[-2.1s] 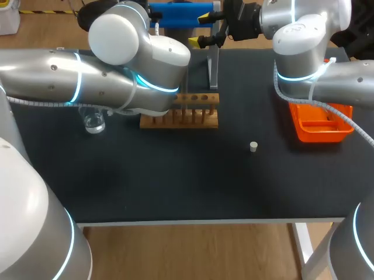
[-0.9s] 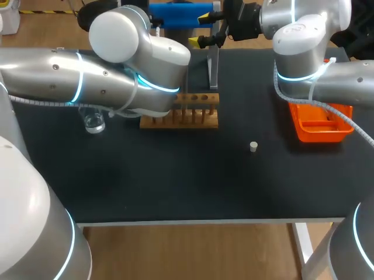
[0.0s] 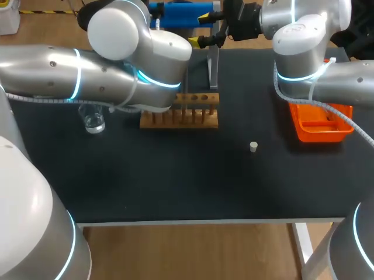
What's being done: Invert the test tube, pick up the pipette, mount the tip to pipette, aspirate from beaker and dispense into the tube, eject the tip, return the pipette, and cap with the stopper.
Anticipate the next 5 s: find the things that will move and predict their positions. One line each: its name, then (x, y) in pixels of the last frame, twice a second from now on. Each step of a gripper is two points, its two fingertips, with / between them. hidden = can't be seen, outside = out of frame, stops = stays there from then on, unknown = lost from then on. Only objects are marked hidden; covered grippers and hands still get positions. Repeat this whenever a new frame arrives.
robot's left gripper: (129, 2)/(157, 3) outside outside/(155, 10) (137, 20)/(154, 41) (150, 42)/(155, 63) (164, 51)/(166, 71) (170, 57)/(173, 77) (178, 62)/(183, 82) (181, 64)/(186, 83) (185, 65)/(192, 85) (188, 69)/(194, 89)

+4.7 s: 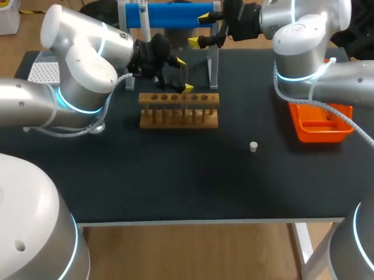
robot's left gripper: (186, 67)/(193, 87) (189, 69)/(195, 89) (192, 71)/(197, 92) stops
robot's right gripper: (188, 41)/(196, 22) (188, 41)/(196, 22) (188, 41)/(196, 22) (188, 41)/(196, 22) (188, 41)/(196, 22) (199, 44)/(208, 25) (235, 66)/(244, 47) (262, 87)/(270, 67) (275, 109)/(283, 88) (274, 133)/(283, 112) (273, 146)/(283, 126)

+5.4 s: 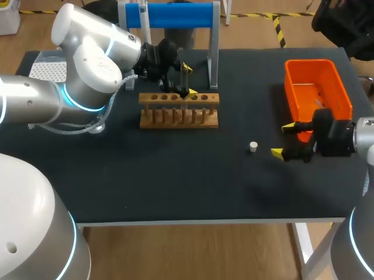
robot's right gripper: (271, 151)/(280, 131) (268, 153)/(278, 133) (262, 158)/(273, 138) (257, 159)/(268, 139) (251, 159)/(263, 140) (248, 157)/(260, 139) (247, 154)/(259, 138) (246, 152)/(257, 139) (247, 151)/(255, 140) stops

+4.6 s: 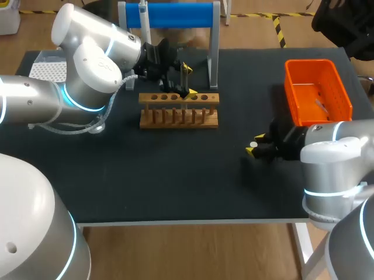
small white stopper: (253, 146) (253, 146) (253, 146) (253, 146) (252, 145) (248, 131) (243, 116) (235, 93) (227, 73) (214, 62) (205, 61)
robot's right gripper: (246, 150)/(253, 141) (247, 149)/(253, 142) (247, 149)/(253, 142) (248, 147)/(251, 144) (247, 146)/(250, 143) (244, 139)/(246, 136) (238, 117)/(240, 113) (231, 93)/(232, 89) (223, 72)/(224, 68) (209, 63)/(209, 59) (200, 61)/(200, 57)

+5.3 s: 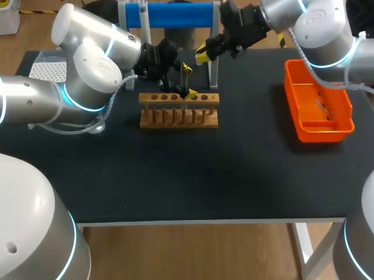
small white stopper: (200, 60) (194, 60) (191, 60) (189, 61) (187, 61) stops
robot's right gripper: (196, 60)/(195, 56) (190, 60)/(189, 57) (186, 60)/(186, 57) (184, 61)/(184, 58) (183, 61)/(183, 58) (182, 62)/(182, 59) stops

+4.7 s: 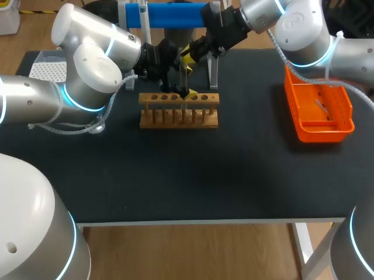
robot's right gripper: (180, 62)/(180, 58) (179, 63)/(179, 60) (180, 65)/(180, 62) (181, 67)/(181, 63) (184, 70)/(183, 55) (195, 66)/(193, 53) (189, 60)/(188, 60) (183, 59)/(183, 59) (181, 60)/(181, 60) (178, 62)/(178, 62) (177, 63)/(177, 63)

